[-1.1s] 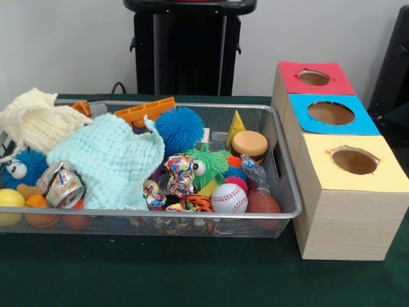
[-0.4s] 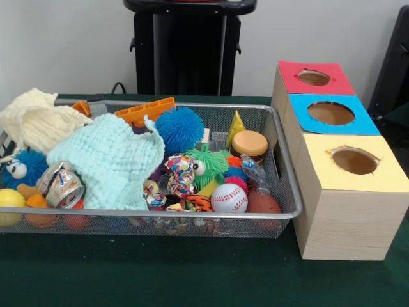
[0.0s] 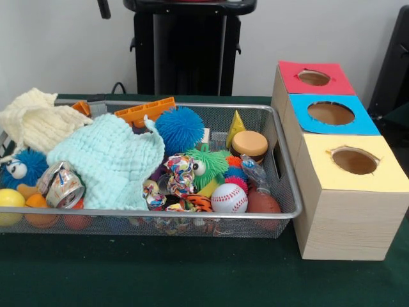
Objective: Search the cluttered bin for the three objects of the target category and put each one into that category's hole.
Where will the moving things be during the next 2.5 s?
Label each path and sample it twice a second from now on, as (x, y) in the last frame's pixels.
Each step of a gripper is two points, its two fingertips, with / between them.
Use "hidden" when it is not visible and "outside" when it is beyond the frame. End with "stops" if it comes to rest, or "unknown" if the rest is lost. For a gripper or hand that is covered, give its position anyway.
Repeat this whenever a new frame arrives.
gripper: (129, 12)/(111, 19) (139, 37)/(125, 45) (147, 68)/(134, 76) (166, 84)/(154, 92) (179, 90)/(167, 98) (185, 93)/(172, 99)

